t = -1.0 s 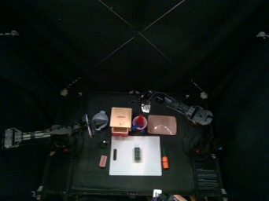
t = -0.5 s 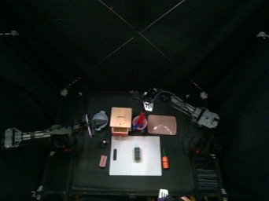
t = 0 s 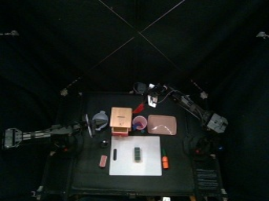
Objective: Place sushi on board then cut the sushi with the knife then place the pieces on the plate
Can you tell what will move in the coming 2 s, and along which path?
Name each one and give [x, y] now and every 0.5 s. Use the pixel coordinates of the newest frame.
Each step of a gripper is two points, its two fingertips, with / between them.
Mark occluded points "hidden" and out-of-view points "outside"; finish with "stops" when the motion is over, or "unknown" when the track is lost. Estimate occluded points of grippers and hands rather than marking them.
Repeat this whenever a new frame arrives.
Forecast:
red plastic knife: [140, 108] [136, 117] [135, 123] [133, 127] [132, 128]
left gripper: [107, 122]/[103, 123] [107, 122]/[105, 123] [111, 125]/[110, 127] [116, 121]/[115, 130] [122, 122]/[121, 133]
right gripper: [142, 103]/[144, 104] [142, 114]/[143, 116] [143, 121]/[143, 123] [142, 125]/[142, 127] [142, 125]/[142, 128]

